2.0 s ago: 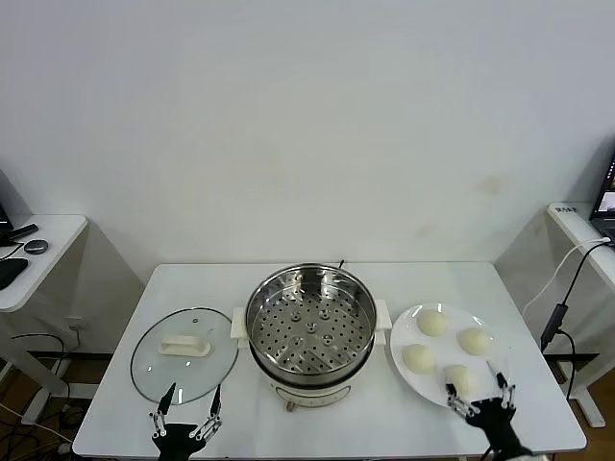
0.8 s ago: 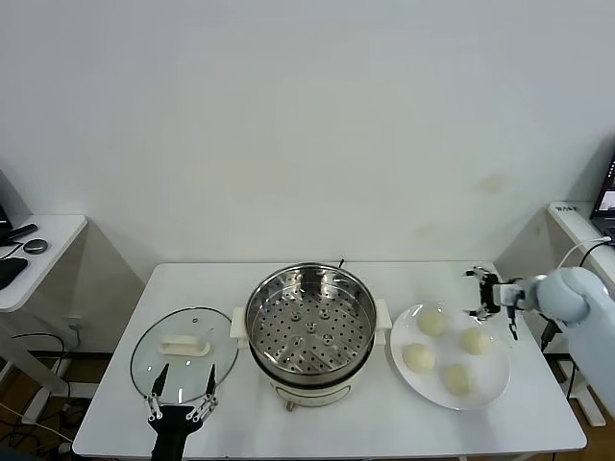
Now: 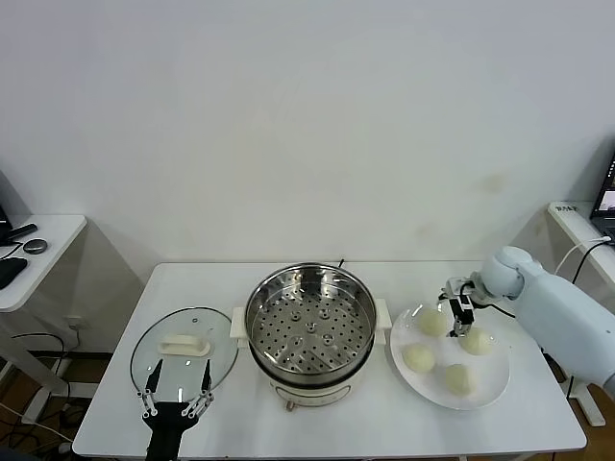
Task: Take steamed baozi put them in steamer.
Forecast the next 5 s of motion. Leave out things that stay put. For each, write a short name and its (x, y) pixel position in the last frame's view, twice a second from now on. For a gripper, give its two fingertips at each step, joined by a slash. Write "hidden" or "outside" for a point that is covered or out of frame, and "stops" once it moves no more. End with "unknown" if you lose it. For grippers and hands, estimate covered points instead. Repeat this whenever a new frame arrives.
white baozi: (432, 322) (431, 322) (430, 321) (434, 306) (412, 266) (368, 260) (322, 286) (308, 293) stops
robot's left gripper: (161, 361)/(207, 362) (156, 358)/(203, 358) (154, 356)/(200, 357) (153, 354)/(200, 354) (146, 349)/(194, 350) (130, 345)/(180, 345) (121, 343)/(172, 342) (116, 344)/(168, 342) (116, 343)/(167, 341) (113, 339)/(164, 337) (106, 337)/(158, 336)
robot's right gripper: (437, 305)/(445, 336) (431, 310)/(437, 336) (431, 315)/(435, 331) (433, 307)/(437, 321) (414, 248)/(421, 262) (346, 252)/(359, 263) (313, 283)/(331, 289) (300, 291)/(319, 294) (292, 291)/(326, 294) (318, 258)/(353, 278) (408, 280)/(425, 315)

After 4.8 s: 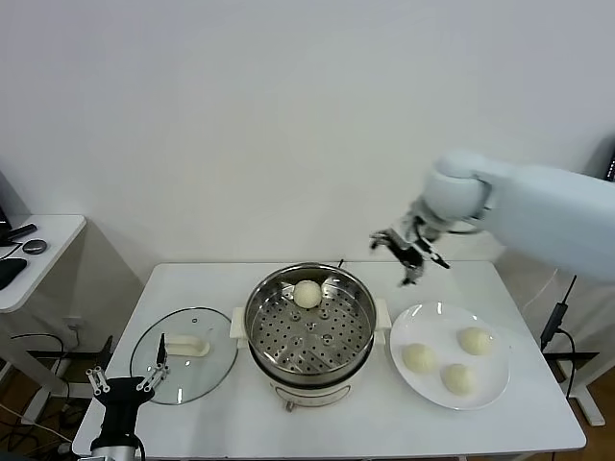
white baozi: (419, 358) (419, 358) (419, 358) (419, 358) (418, 357) (432, 335) (372, 302) (316, 294) (284, 316) (278, 323) (278, 324)
robot's left gripper: (110, 337)/(161, 335) (102, 340)/(154, 338) (99, 342)/(151, 339) (94, 343)/(147, 340) (95, 342)/(148, 339) (100, 337)/(153, 335) (101, 335)/(154, 334) (99, 333)/(152, 331) (97, 334)/(150, 331) (93, 334)/(147, 331) (102, 327)/(154, 326)
robot's right gripper: (379, 259)/(403, 291) (426, 309)/(439, 344) (430, 331)/(443, 365) (414, 337)/(427, 369) (412, 349)/(419, 366) (427, 326)/(433, 341) (377, 267)/(382, 284) (306, 291)/(310, 308) (279, 308)/(282, 325) (274, 304)/(280, 338) (311, 279)/(324, 315)

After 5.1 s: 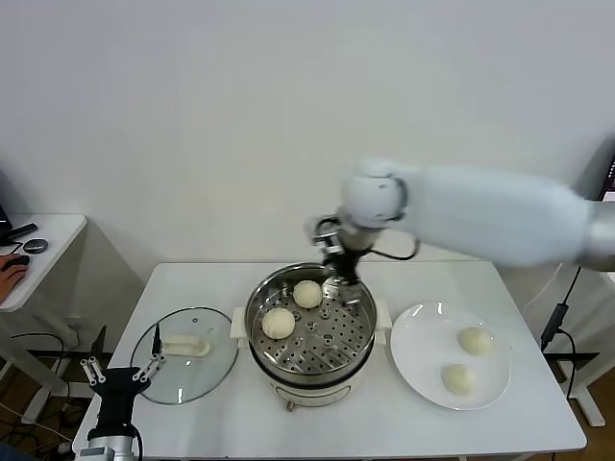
white baozi: (459, 379) (459, 379) (459, 379) (459, 379) (459, 379) (464, 362) (428, 290) (346, 291) (312, 328) (314, 346) (315, 349)
robot's left gripper: (104, 327)/(157, 326) (107, 327)/(158, 326) (103, 332)/(155, 331) (94, 335)/(147, 333) (92, 336)/(145, 333) (92, 332)/(145, 330) (91, 328)/(145, 326) (81, 328)/(137, 325) (68, 331)/(125, 327) stops
robot's right gripper: (330, 275)/(345, 311) (430, 288)/(450, 324) (467, 342)/(488, 379) (462, 358)/(481, 394) (454, 364)/(466, 390) (459, 356)/(468, 377) (430, 273)/(441, 294) (326, 286)/(347, 303) (298, 324)/(323, 331) (302, 345)/(328, 347) (296, 334)/(337, 339)

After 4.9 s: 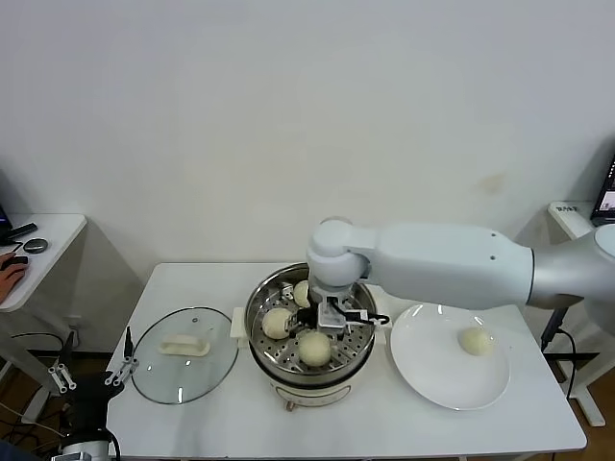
white baozi: (475, 341) (475, 341) (475, 341) (475, 341) (475, 341) (475, 340) (439, 317) (394, 287) (356, 282) (334, 310) (340, 316)
robot's left gripper: (70, 333)/(127, 328) (77, 326)/(132, 323) (84, 326)/(138, 325) (82, 332)/(136, 330) (76, 334)/(131, 331) (75, 335)/(130, 332) (77, 331)/(132, 328) (89, 325)/(143, 323) (87, 323)/(141, 321) (79, 326)/(135, 322) (79, 327)/(134, 323)
robot's right gripper: (294, 342)/(335, 346) (328, 273)/(363, 296) (436, 266)/(451, 301) (484, 306)/(498, 339) (473, 321)/(487, 353) (472, 330)/(481, 352) (472, 324)/(478, 338) (429, 257)/(433, 273) (343, 275)/(347, 293) (337, 301)/(340, 319) (345, 305)/(348, 328)

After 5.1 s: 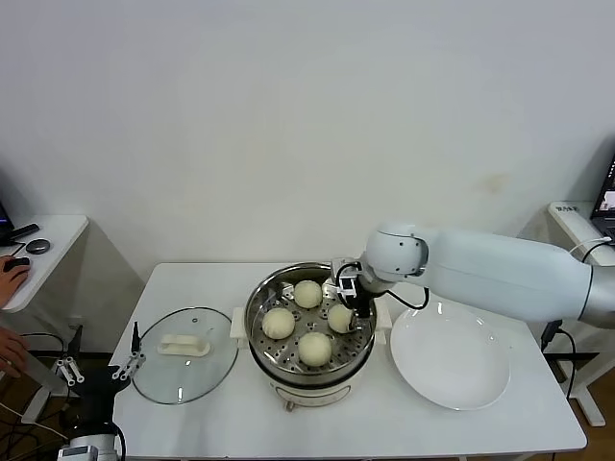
glass lid with white handle: (184, 355) (184, 355) (184, 355) (184, 355) (184, 355) (184, 355) (184, 355) (184, 355) (183, 356) (177, 357) (154, 350)
robot's left gripper: (79, 326)/(134, 323) (87, 324)/(142, 321) (95, 325)/(148, 323) (111, 324)/(163, 325) (121, 329)/(160, 346) (160, 336)/(169, 360) (175, 331)/(178, 354) (184, 317)/(185, 340) (183, 317)/(184, 332) (178, 325)/(179, 328) (149, 317)/(150, 320)
robot's right gripper: (344, 302)/(348, 331) (346, 282)/(347, 320) (359, 248)/(343, 284) (415, 244)/(380, 268) (515, 289)/(468, 296) (552, 304)/(500, 304) (556, 310)/(502, 308) (551, 312)/(497, 311) (541, 312)/(488, 312) (530, 313)/(478, 314) (508, 321)/(460, 325)

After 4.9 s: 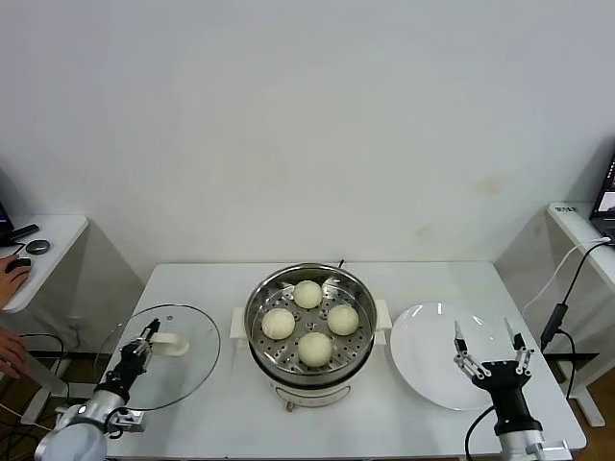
glass lid with white handle: (158, 357) (145, 329) (199, 304) (252, 296) (290, 303) (306, 313) (311, 318) stops
robot's left gripper: (160, 320)/(161, 323) (135, 288)/(137, 292) (182, 256)/(184, 260) (242, 252)/(243, 256) (289, 260)/(289, 264) (302, 270)/(302, 274) (308, 278)/(308, 282) (309, 279)/(309, 283) (310, 279)/(311, 289) (287, 278)/(300, 306) (221, 302)/(266, 323)
robot's right gripper: (514, 317)/(465, 320) (494, 335)/(449, 340) (465, 345)/(423, 350) (455, 346)/(414, 350) (458, 346)/(417, 350) (457, 346)/(416, 350) (454, 347)/(413, 351) (452, 347)/(412, 352) (451, 347)/(410, 352) (450, 347)/(410, 351) (460, 348)/(418, 352)

